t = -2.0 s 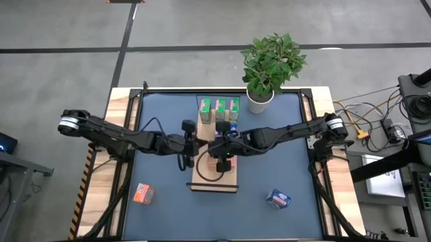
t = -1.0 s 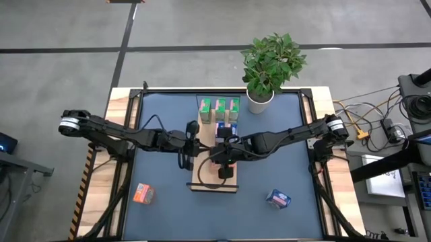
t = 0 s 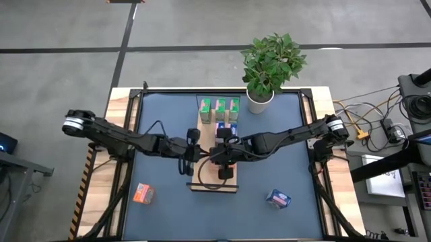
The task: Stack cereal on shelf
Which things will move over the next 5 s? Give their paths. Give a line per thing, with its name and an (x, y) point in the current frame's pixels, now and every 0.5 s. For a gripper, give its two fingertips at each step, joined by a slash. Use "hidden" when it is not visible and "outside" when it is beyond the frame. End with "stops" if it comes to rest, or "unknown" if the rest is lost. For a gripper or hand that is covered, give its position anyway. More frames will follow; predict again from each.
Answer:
orange cereal box: (143, 194) (143, 194) (143, 194) (143, 194) (143, 194) (143, 194) hidden hidden (144, 193) (145, 192) (157, 177)
robot's left gripper: (210, 155)/(210, 155) (210, 156)/(210, 156) (210, 162)/(210, 162) (209, 164)/(209, 164) (202, 159)/(202, 159) (178, 163)/(178, 163) (152, 181)/(156, 187) (134, 186)/(144, 194) (138, 188)/(147, 196) (141, 191)/(145, 196) (149, 177)/(152, 183)
robot's right gripper: (210, 153)/(210, 153) (210, 154)/(210, 154) (210, 155)/(210, 155) (210, 157)/(210, 157) (218, 153)/(218, 152) (222, 153)/(222, 153) (230, 152)/(230, 152) (229, 156)/(229, 156) (229, 156)/(229, 156) (230, 160)/(230, 160) (230, 161)/(230, 160)

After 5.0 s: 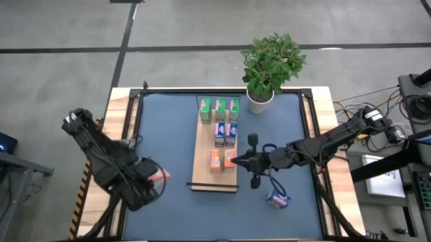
orange cereal box: (157, 177) (175, 157) (193, 155) (199, 163) stops
robot's left gripper: (149, 177)/(152, 183) (166, 154)/(166, 162) (187, 153)/(183, 158) (193, 159)/(188, 164) (197, 161)/(192, 166) (199, 160)/(192, 167) (200, 157)/(193, 166) (185, 160)/(183, 165) (186, 166)/(186, 166) (189, 156)/(189, 156) (191, 164)/(191, 164)

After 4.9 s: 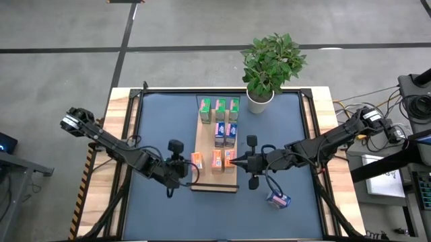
robot's left gripper: (191, 160)/(191, 160) (196, 161)/(196, 161) (193, 168)/(193, 168) (197, 168)/(197, 168) (197, 166)/(197, 166) (195, 163)/(195, 163) (195, 160)/(195, 160) stops
robot's right gripper: (229, 162)/(229, 162) (229, 162)/(229, 162) (229, 162)/(229, 162) (229, 162)/(229, 162) (229, 162)/(229, 162) (229, 162)/(229, 162) (235, 167)/(235, 167) (272, 190)/(272, 190) (278, 204)/(281, 198) (278, 204)/(284, 192) (277, 203)/(281, 195)

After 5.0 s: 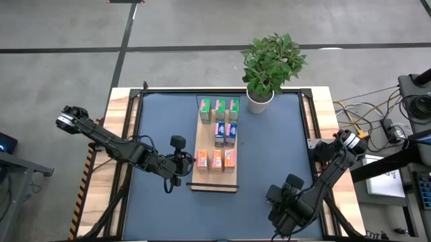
blue cereal box: (278, 199) (277, 199) (270, 196) (247, 177) (215, 145) (205, 133) (203, 130) stops
robot's left gripper: (195, 159)/(195, 159) (196, 160)/(196, 160) (193, 156)/(193, 156) (186, 146)/(186, 146) (182, 139)/(182, 139) (177, 132)/(177, 132) (180, 135)/(180, 135) (182, 138)/(182, 138) (182, 138)/(182, 138) (183, 139)/(183, 139) (187, 122)/(187, 122)
robot's right gripper: (277, 203)/(281, 195) (277, 202)/(279, 198) (273, 198)/(275, 194) (259, 182)/(261, 177) (223, 146)/(225, 141) (204, 126)/(205, 122) (202, 128)/(203, 124) (202, 133)/(203, 126) (202, 134)/(202, 126) (206, 136)/(206, 127) (221, 142)/(221, 141)

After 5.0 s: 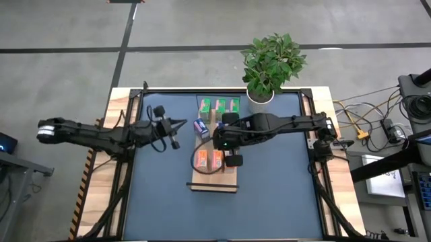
robot's left gripper: (187, 122)/(187, 122) (194, 117)/(194, 117) (202, 116)/(202, 116) (203, 114)/(203, 114) (206, 128)/(206, 128) (206, 130)/(206, 130) (201, 131)/(201, 131) (202, 127)/(202, 127) (203, 130)/(203, 130) (203, 133)/(203, 133) (195, 126)/(195, 126)
robot's right gripper: (221, 142)/(221, 141) (228, 144)/(228, 144) (233, 144)/(233, 144) (233, 144)/(233, 144) (233, 144)/(233, 144) (233, 144)/(233, 144) (233, 146)/(233, 146) (232, 147)/(232, 147) stops

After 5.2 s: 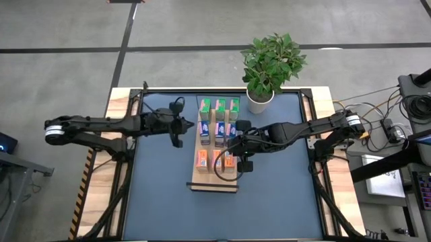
robot's left gripper: (194, 124)/(194, 124) (200, 123)/(200, 123) (199, 127)/(199, 127) (201, 132)/(201, 132) (200, 130)/(200, 130) (196, 129)/(196, 129) (191, 132)/(191, 132) stops
robot's right gripper: (230, 147)/(230, 147) (230, 147)/(230, 147) (230, 147)/(230, 147) (230, 147)/(230, 147) (230, 147)/(230, 147) (230, 146)/(230, 146) (232, 140)/(232, 140) (231, 139)/(231, 139) (232, 140)/(232, 140) (232, 139)/(232, 139) (230, 128)/(230, 128)

